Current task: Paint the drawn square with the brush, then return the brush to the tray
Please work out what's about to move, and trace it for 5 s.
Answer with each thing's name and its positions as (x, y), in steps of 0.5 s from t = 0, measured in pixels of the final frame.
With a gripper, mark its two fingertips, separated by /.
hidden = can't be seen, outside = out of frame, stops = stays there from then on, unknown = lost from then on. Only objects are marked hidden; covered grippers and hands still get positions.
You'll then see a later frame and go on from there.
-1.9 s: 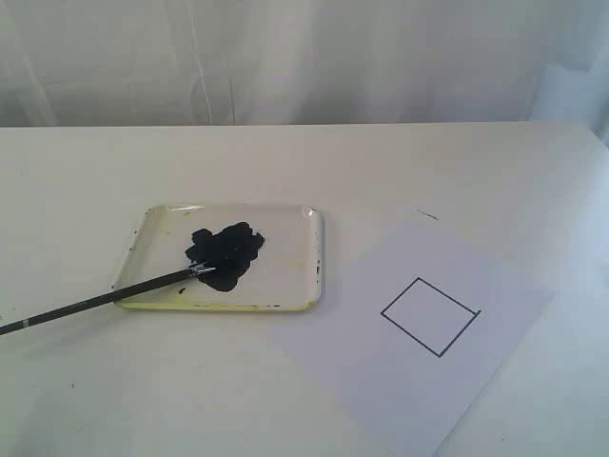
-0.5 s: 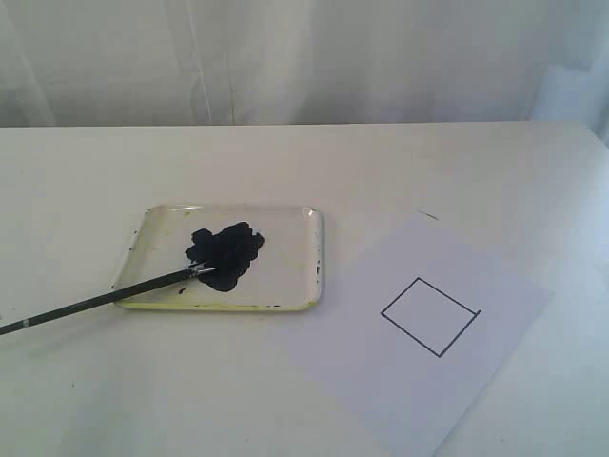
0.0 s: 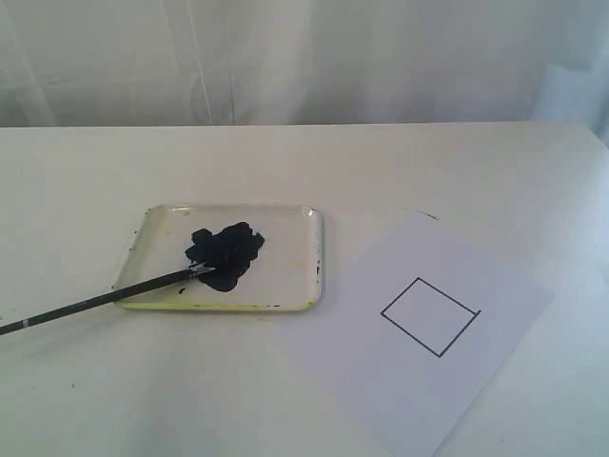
robot's left gripper: outside outside outside outside/(9, 237) outside/(22, 256) (1, 258)/(24, 259) (1, 258)/(24, 259) outside/(24, 262) (13, 277)/(56, 299) (33, 300)/(72, 330) (91, 279)/(122, 305)
robot's right gripper: outside outside (543, 166)/(607, 164) (492, 168)/(546, 171) (472, 204)/(514, 205) (467, 223)/(507, 217) (458, 236)/(497, 231) stops

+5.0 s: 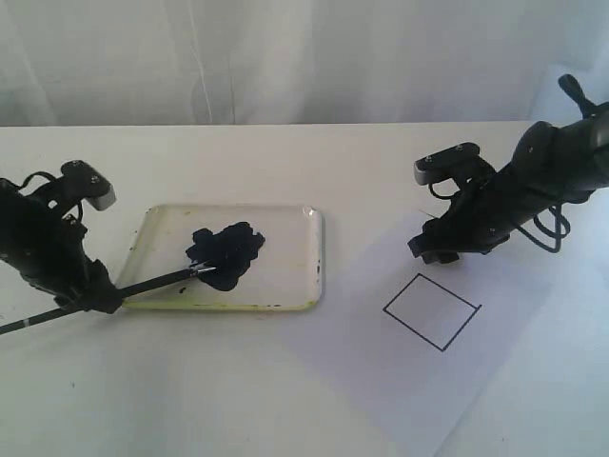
black paintbrush: (105, 299) (105, 299) (105, 299) (104, 298) (109, 275) (110, 269) (158, 260) (211, 263) (254, 276) (284, 275) (303, 282)
robot's left gripper: (91, 279)/(122, 305) (83, 290)/(106, 318) (82, 301)/(103, 328) (88, 312)/(94, 320) (93, 289)/(98, 297) (82, 284)/(88, 293) (137, 267)/(142, 278) (203, 285)/(208, 297) (232, 281)/(237, 292) (266, 289)/(275, 300) (282, 293)/(292, 302)

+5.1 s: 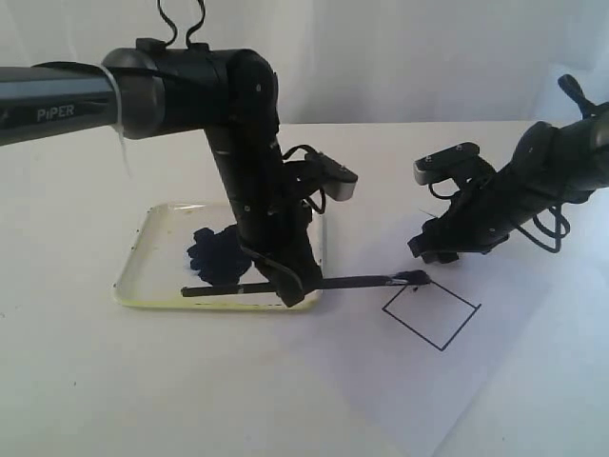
black paintbrush: (306, 285) (313, 291) (307, 298) (299, 306) (301, 301) (297, 305) (296, 301) (298, 289) (298, 290) (280, 299) (276, 305)
robot's left gripper: (287, 293)/(297, 303) (294, 300)/(304, 309) (287, 309)/(297, 318) (277, 318)/(287, 327) (282, 310)/(293, 319) (279, 314)/(289, 323) (271, 316)/(282, 326) (275, 296)/(285, 306) (275, 305)/(285, 315) (257, 313)/(267, 323) (256, 315)/(266, 325)

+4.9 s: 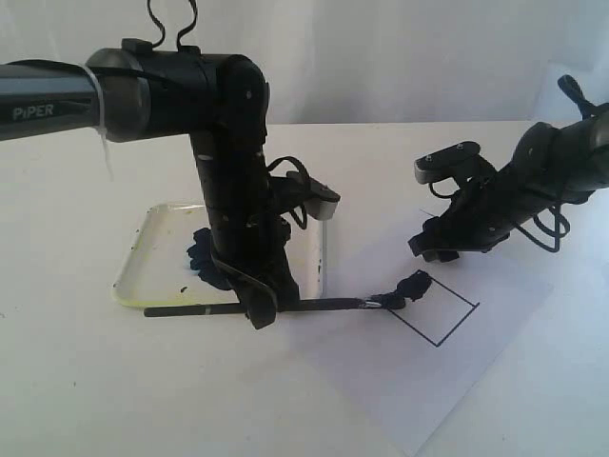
black paintbrush: (275, 306) (280, 301) (283, 298) (301, 290) (299, 297) (280, 310) (287, 295) (290, 292) (282, 303) (278, 302) (292, 295)
robot's left gripper: (256, 315)/(266, 325) (261, 311)/(271, 321) (266, 305)/(277, 315) (280, 299)/(291, 308) (279, 308)/(290, 317) (259, 319)/(269, 329) (268, 302)/(277, 312) (272, 300)/(282, 309) (257, 314)/(267, 324) (262, 303)/(272, 313) (277, 303)/(288, 313)

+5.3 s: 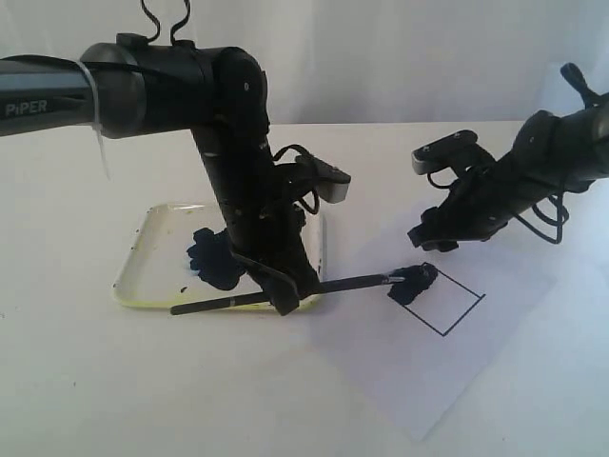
black paintbrush: (301, 291) (313, 283) (317, 281) (319, 291) (319, 290) (327, 289) (331, 293) (337, 296) (340, 288) (364, 298) (377, 312)
white paper with drawn square: (421, 310) (421, 310) (421, 310) (421, 310) (421, 310) (429, 311) (437, 313) (450, 316) stops
robot's left gripper: (281, 301)/(292, 310) (294, 293)/(305, 302) (299, 291)/(310, 300) (301, 303)/(312, 311) (302, 302)/(314, 309) (312, 300)/(323, 307) (322, 314)/(334, 321) (320, 307)/(332, 314) (319, 297)/(332, 304) (345, 310)/(359, 318) (359, 328)/(372, 337)
robot's right gripper: (460, 223)/(496, 213) (476, 206)/(514, 199) (483, 221)/(505, 217) stops

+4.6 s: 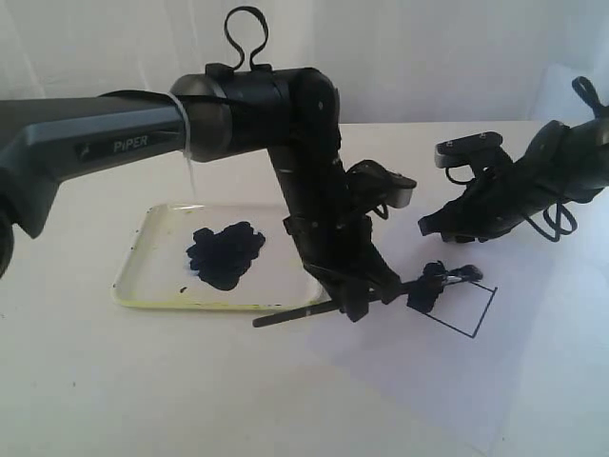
black paintbrush: (368, 298) (379, 316) (375, 323) (372, 330) (371, 331) (381, 313) (384, 312) (385, 314) (384, 321) (374, 339) (371, 342)
white paper with drawn square: (444, 316) (447, 316) (448, 316) (449, 317) (451, 317) (457, 318) stops
robot's left gripper: (349, 308)/(362, 317) (359, 329)/(372, 338) (360, 331)/(373, 340) (351, 343)/(364, 352) (352, 342)/(365, 351) (362, 323)/(374, 332) (365, 324)/(378, 333) (367, 323)/(379, 332) (365, 333)/(377, 342) (351, 351)/(363, 361) (347, 356)/(358, 366)

